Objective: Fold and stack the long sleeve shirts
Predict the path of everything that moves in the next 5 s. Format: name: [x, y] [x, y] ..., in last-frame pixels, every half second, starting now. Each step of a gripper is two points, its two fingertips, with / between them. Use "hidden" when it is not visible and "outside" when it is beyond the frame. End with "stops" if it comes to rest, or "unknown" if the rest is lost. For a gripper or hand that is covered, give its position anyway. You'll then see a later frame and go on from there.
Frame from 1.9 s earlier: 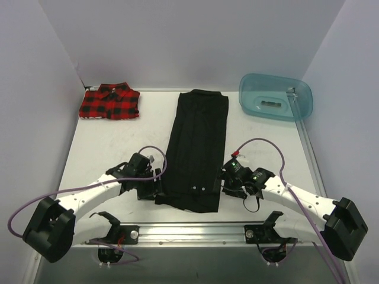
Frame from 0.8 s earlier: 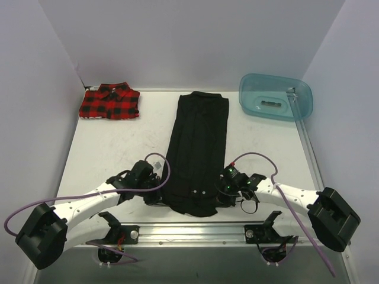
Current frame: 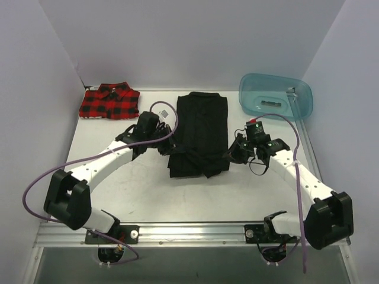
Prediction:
black long sleeve shirt: [200, 135] [201, 131] [201, 128] stops
robot's left gripper: [185, 151]/[185, 151] [188, 135]/[188, 135] [189, 131]/[189, 131] [184, 125]/[188, 122] [162, 113]/[176, 106] [140, 141]/[158, 139] [131, 146]/[148, 143] [129, 146]/[145, 142] [130, 146]/[146, 142] [132, 148]/[148, 143] [161, 155]/[173, 150]
robot's right gripper: [223, 157]/[224, 158] [220, 144]/[221, 145] [221, 140]/[222, 141] [218, 127]/[227, 133] [218, 135]/[228, 139] [216, 154]/[221, 156] [208, 135]/[212, 136] [213, 124]/[219, 125] [219, 135]/[224, 136] [207, 125]/[212, 126] [222, 131]/[232, 135]

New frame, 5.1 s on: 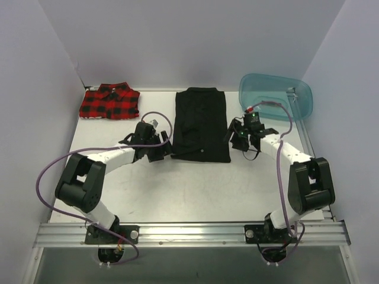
black long sleeve shirt: [201, 125] [201, 125] [194, 138] [191, 155] stops
robot's left gripper: [164, 157]/[176, 153] [172, 156]/[179, 153] [172, 168]/[172, 168] [153, 189]/[166, 184] [154, 165]/[166, 160] [160, 164]/[170, 160] [164, 164]/[165, 163] [156, 161]/[166, 157] [113, 151]/[129, 142] [110, 163]/[127, 154] [110, 163]/[127, 154]
robot's right gripper: [222, 141]/[233, 146] [221, 152]/[229, 158] [221, 165]/[222, 166] [219, 182]/[227, 183] [215, 156]/[222, 156] [212, 159]/[217, 160] [217, 157]/[219, 157] [212, 156]/[220, 156] [172, 177]/[179, 169] [167, 193]/[172, 185] [169, 189]/[170, 187]

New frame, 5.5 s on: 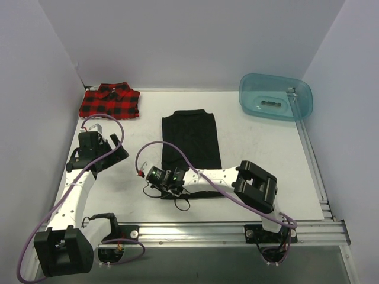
black long sleeve shirt: [191, 156] [191, 156] [191, 156] [191, 155] [192, 155] [193, 154] [195, 149] stops
robot's left gripper: [111, 163]/[127, 154] [111, 163]/[127, 154] [111, 163]/[127, 154] [111, 163]/[127, 154] [111, 163]/[127, 154] [111, 163]/[127, 154] [132, 162]/[148, 157] [162, 157]/[174, 154] [172, 154]/[173, 154] [167, 150]/[167, 150] [154, 149]/[166, 146]
robot's right gripper: [169, 187]/[170, 186] [171, 174]/[174, 170] [166, 195]/[172, 187] [168, 190]/[170, 186] [172, 182]/[173, 180] [189, 157]/[190, 156] [193, 140]/[204, 134] [217, 155]/[227, 155] [213, 157]/[221, 159] [212, 158]/[219, 160] [204, 144]/[211, 145]

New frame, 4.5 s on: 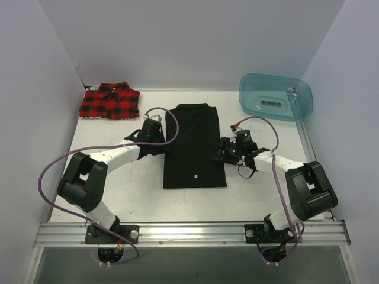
black long sleeve shirt: [194, 148] [194, 148] [194, 148] [194, 148] [194, 148] [194, 148] [194, 148] [195, 149] [197, 149] [193, 152] [184, 160]
robot's left gripper: [167, 150]/[167, 150] [155, 147]/[167, 145] [164, 160]/[172, 158] [166, 159]/[175, 156] [178, 153]/[182, 151] [174, 154]/[179, 151] [175, 176]/[180, 174] [171, 177]/[180, 175] [172, 124]/[183, 123] [168, 140]/[175, 140] [152, 169]/[158, 167]
robot's right gripper: [212, 158]/[219, 160] [202, 142]/[209, 144] [186, 148]/[191, 149] [197, 141]/[201, 142] [201, 152]/[203, 154] [207, 150]/[209, 151] [191, 172]/[193, 174] [205, 169]/[209, 170] [208, 181]/[215, 181] [220, 182]/[227, 182] [220, 155]/[226, 155]

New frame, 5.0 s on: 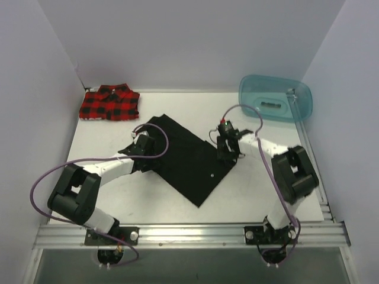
black long sleeve shirt: [185, 159] [174, 165] stops
robot's left gripper: [152, 167]/[159, 165] [148, 173]/[162, 170] [140, 167]/[152, 163] [146, 169]/[156, 164] [148, 167]/[157, 162] [148, 167]/[157, 162] [148, 167]/[157, 162] [148, 167]/[157, 162] [148, 167]/[157, 162] [148, 167]/[156, 162] [148, 159]/[164, 157]
robot's right gripper: [221, 158]/[228, 158] [215, 139]/[221, 139] [180, 183]/[186, 177] [169, 189]/[173, 181] [168, 188]/[172, 182] [170, 186]/[171, 184] [170, 187]/[172, 184] [170, 186]/[171, 184] [169, 188]/[170, 186] [168, 192]/[169, 190] [199, 168]/[209, 164]

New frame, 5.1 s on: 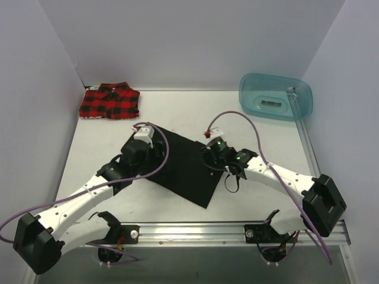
black long sleeve shirt: [177, 164] [174, 162] [167, 159] [167, 158] [167, 158] [166, 159] [162, 166] [164, 167] [166, 168] [186, 166] [201, 165]
robot's left gripper: [153, 158]/[169, 159] [186, 178]/[199, 191] [203, 180]/[211, 194] [206, 182]/[213, 193] [207, 187]/[207, 187] [209, 184]/[209, 184] [211, 180]/[211, 180] [209, 171]/[209, 171] [213, 177]/[213, 177] [178, 155]/[193, 156] [151, 176]/[161, 172]
robot's right gripper: [208, 166]/[218, 163] [219, 159]/[225, 160] [219, 143]/[229, 146] [240, 149]/[254, 160] [234, 156]/[245, 169] [211, 152]/[218, 165] [203, 152]/[209, 164] [203, 155]/[211, 166] [202, 161]/[206, 166] [216, 156]/[219, 157] [235, 146]/[238, 145]

